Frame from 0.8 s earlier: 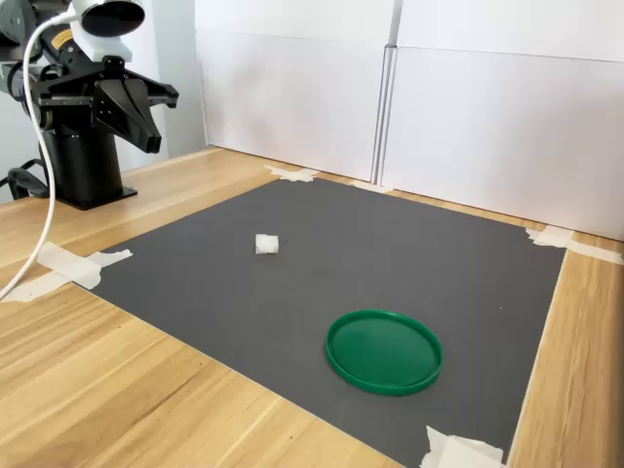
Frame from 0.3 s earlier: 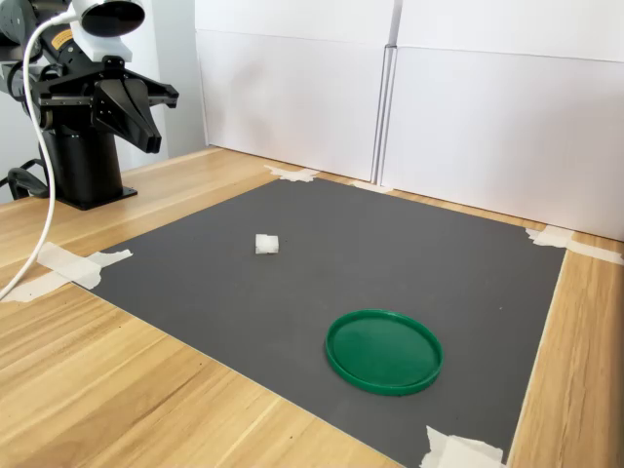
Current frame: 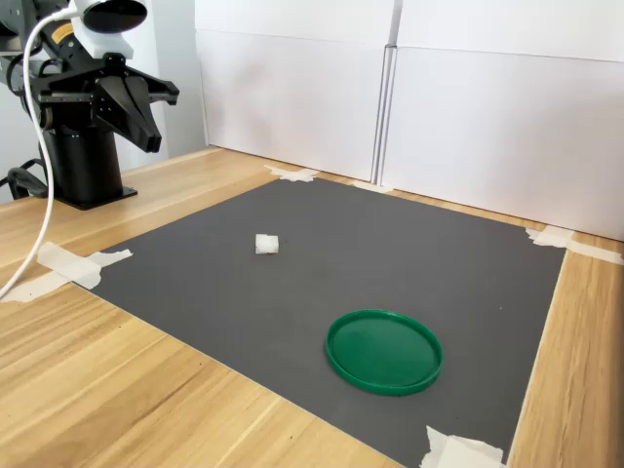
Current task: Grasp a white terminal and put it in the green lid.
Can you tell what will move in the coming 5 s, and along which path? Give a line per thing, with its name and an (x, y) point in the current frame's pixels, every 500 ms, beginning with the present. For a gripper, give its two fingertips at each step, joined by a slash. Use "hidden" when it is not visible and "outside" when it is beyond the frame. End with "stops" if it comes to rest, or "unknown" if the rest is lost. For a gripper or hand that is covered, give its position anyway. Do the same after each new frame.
gripper: (155, 142)/(155, 142) (181, 114)/(181, 114) (238, 129)/(238, 129) (271, 153)/(271, 153) (254, 161)/(258, 161) (240, 165)/(269, 169) (259, 168)/(288, 181) (245, 195)/(279, 215) (248, 225)/(282, 246) (249, 232)/(279, 252) (260, 227)/(276, 238)

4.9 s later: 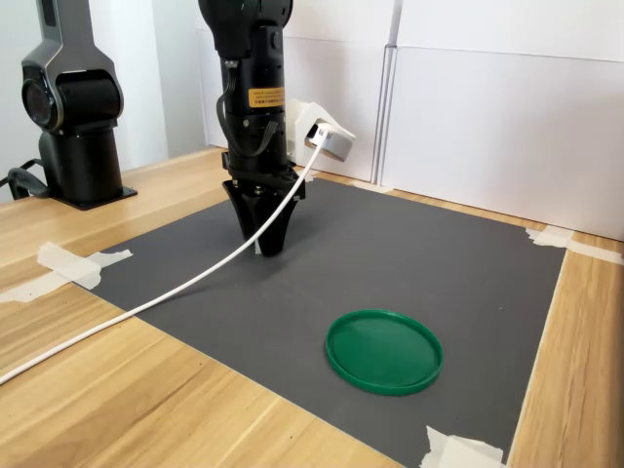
white terminal block: (266, 244) (321, 229) (375, 215) (376, 286) (377, 331) (380, 340) stops
gripper: (256, 235)/(272, 247) (333, 145)/(355, 147) (376, 181)/(397, 193) (359, 284)/(377, 310) (364, 312)/(387, 344) (389, 260)/(421, 293) outside outside (188, 16)/(188, 16) (172, 100)/(172, 100) (163, 114)/(163, 114)

